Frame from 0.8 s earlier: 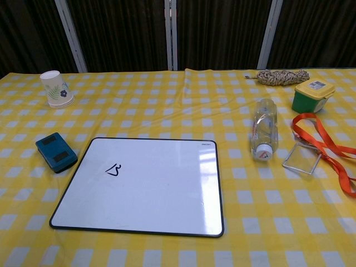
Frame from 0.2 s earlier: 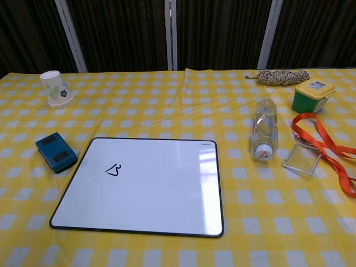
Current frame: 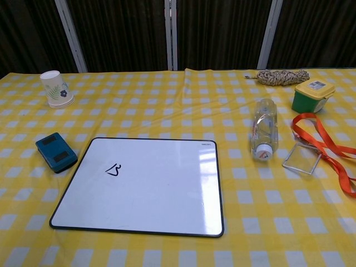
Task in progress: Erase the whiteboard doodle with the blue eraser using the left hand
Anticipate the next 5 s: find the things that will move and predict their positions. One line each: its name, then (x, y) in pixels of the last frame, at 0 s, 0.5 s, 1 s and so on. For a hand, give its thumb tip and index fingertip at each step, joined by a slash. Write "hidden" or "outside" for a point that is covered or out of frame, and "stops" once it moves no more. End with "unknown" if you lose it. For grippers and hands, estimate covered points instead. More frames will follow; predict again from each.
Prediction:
blue eraser: (57, 152) (57, 152) (57, 152) (57, 152) (57, 152) (61, 143) (81, 132) (112, 146) (134, 170) (123, 171) (126, 175)
left robot hand: outside outside outside (23, 156)/(66, 123) (45, 165)/(80, 141) (57, 156)/(79, 139) (79, 144)/(94, 126) (109, 158)/(124, 138) (132, 184)/(148, 162) (123, 184)/(138, 163) (126, 189)/(141, 167)

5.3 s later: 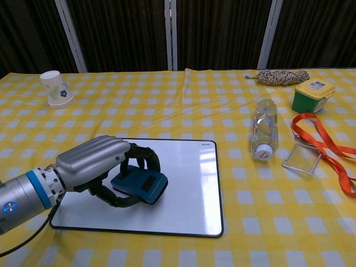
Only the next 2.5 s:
blue eraser: (140, 184) (115, 166) (55, 130) (31, 139) (48, 147) (56, 147)
left robot hand: (140, 199)/(156, 176) (116, 180)/(130, 159) (57, 141)/(69, 122) (33, 149)/(45, 132) (28, 150)/(43, 115) outside

